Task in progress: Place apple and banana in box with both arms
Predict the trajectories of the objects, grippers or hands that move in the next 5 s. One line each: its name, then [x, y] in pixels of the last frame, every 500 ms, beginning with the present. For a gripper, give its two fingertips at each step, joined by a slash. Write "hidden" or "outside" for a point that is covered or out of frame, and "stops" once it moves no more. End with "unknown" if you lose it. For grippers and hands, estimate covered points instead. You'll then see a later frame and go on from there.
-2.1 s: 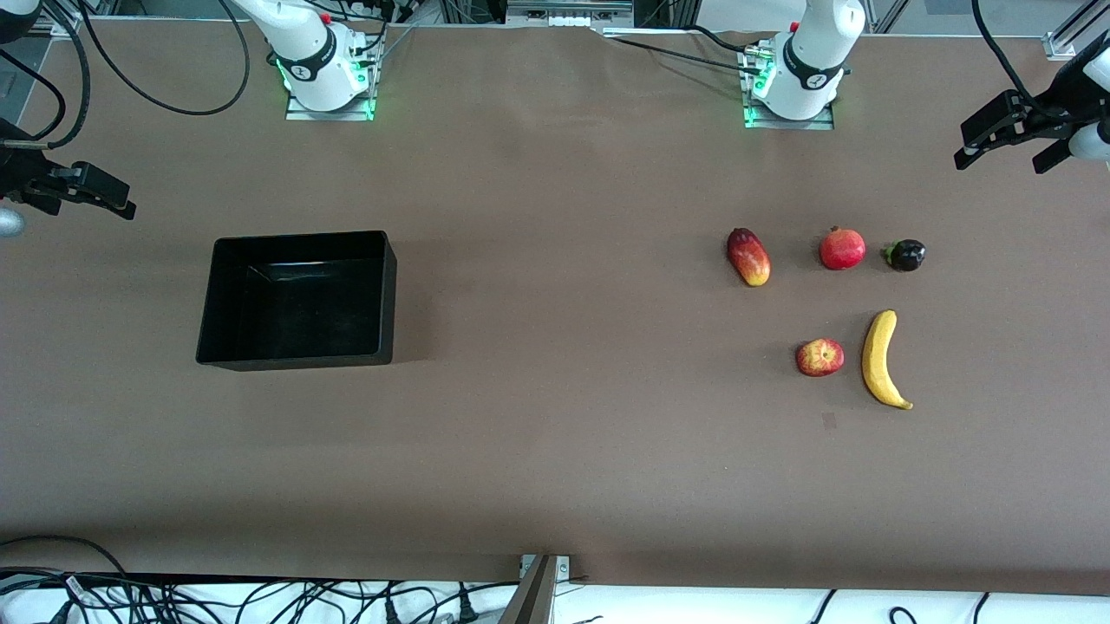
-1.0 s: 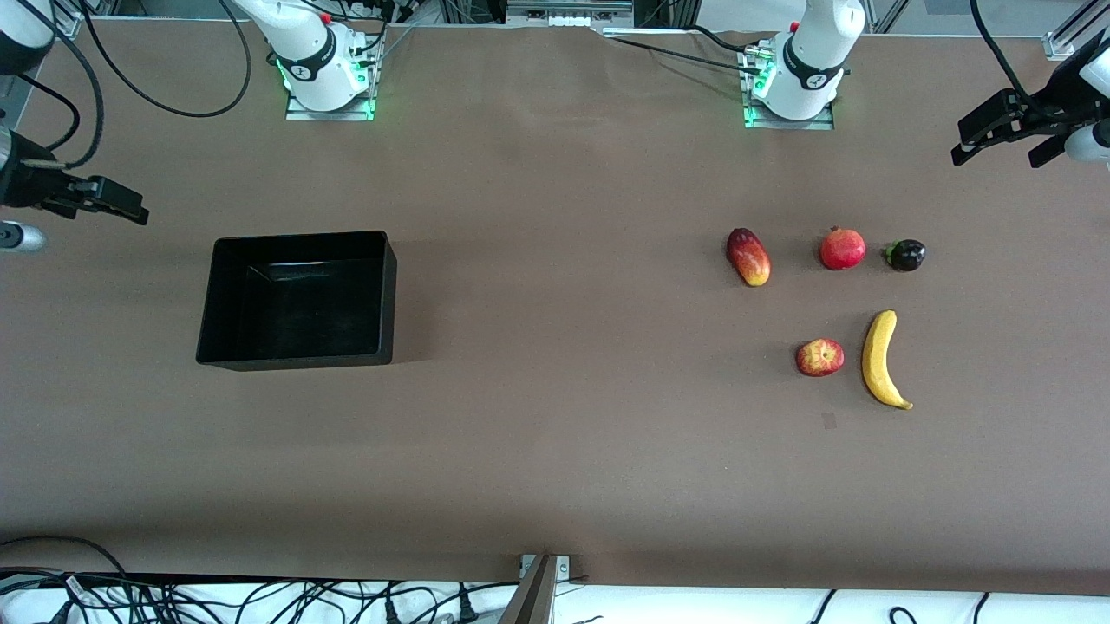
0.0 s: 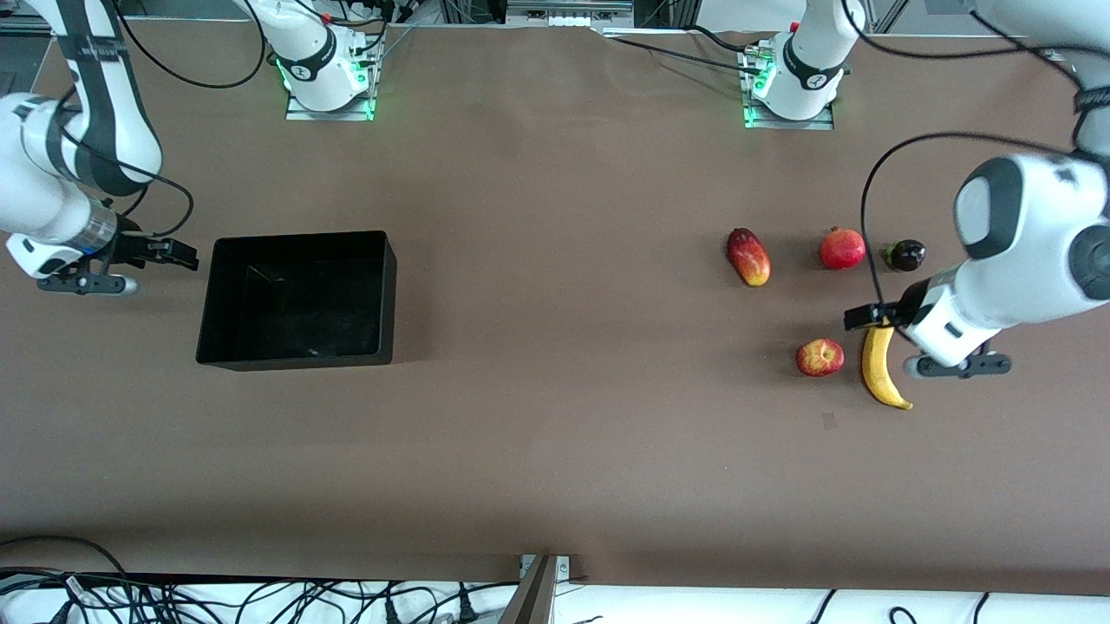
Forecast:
black box: [298, 300] [298, 300] [300, 303] [303, 310] [355, 302] [460, 289] [572, 291] [615, 317] stops
red-yellow apple: [820, 357] [820, 357] [820, 357] [820, 357] [817, 352] [801, 329] [746, 291] [690, 272] hidden hidden hidden
robot's left gripper: [847, 325]/[900, 323] [814, 375]/[860, 372] [800, 377]/[844, 374] [797, 371]/[837, 368] [800, 367]/[830, 363] [789, 351]/[821, 346] [723, 311]/[757, 300] [663, 300]/[695, 286] [627, 308]/[658, 295] [595, 304]/[626, 296] [579, 301]/[609, 296]
robot's right gripper: [144, 263]/[192, 265] [177, 272]/[221, 275] [203, 279]/[230, 282] [232, 290]/[234, 290] [269, 294]/[271, 294] [368, 283]/[371, 283] [490, 283]/[493, 283] [528, 306]/[530, 306] [528, 310]/[549, 310] [465, 303]/[516, 304] [308, 306]/[366, 306]

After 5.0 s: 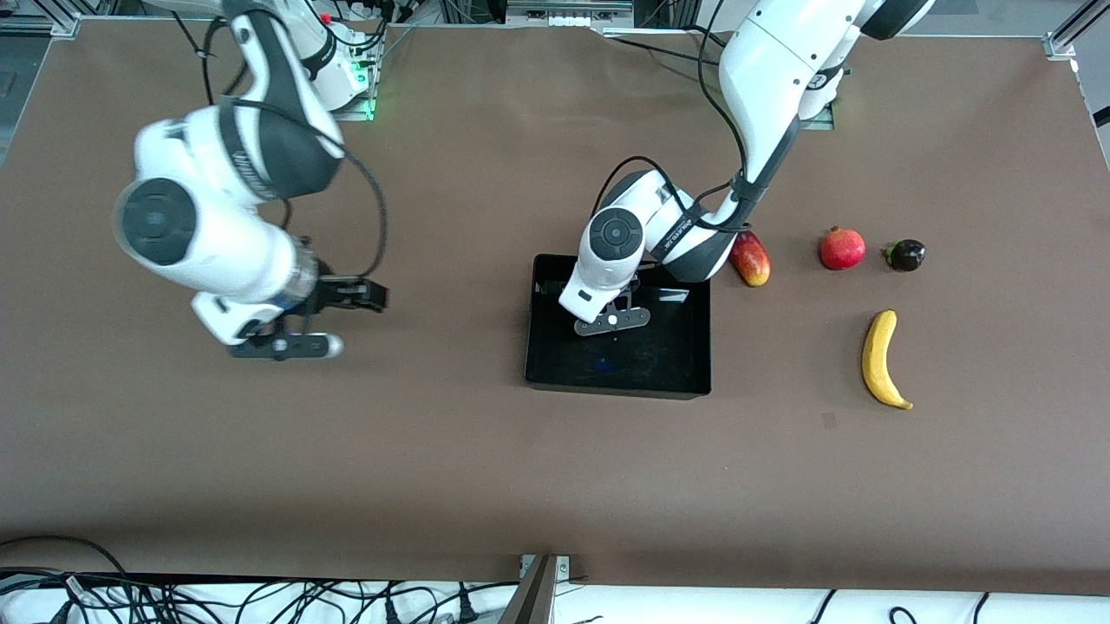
yellow banana: [881, 361] [881, 361] [881, 361] [881, 361] [881, 361] [881, 361] [881, 361] [883, 360] [828, 346] [736, 326] [651, 311]
robot's left gripper: [580, 301]/[610, 296] [578, 304]/[608, 299] [572, 307]/[612, 299] [608, 316]/[654, 301] [747, 351]/[798, 343] [854, 367]/[904, 375] [851, 360]/[896, 373] [860, 355]/[884, 361] [841, 348]/[858, 350] [698, 322]/[716, 321] [635, 319]/[652, 318]
robot's right gripper: [323, 307]/[380, 307] [201, 276]/[264, 274] [84, 226]/[152, 229] [61, 208]/[133, 208] [58, 185]/[132, 187] [40, 203]/[113, 207] [65, 211]/[135, 213] stops

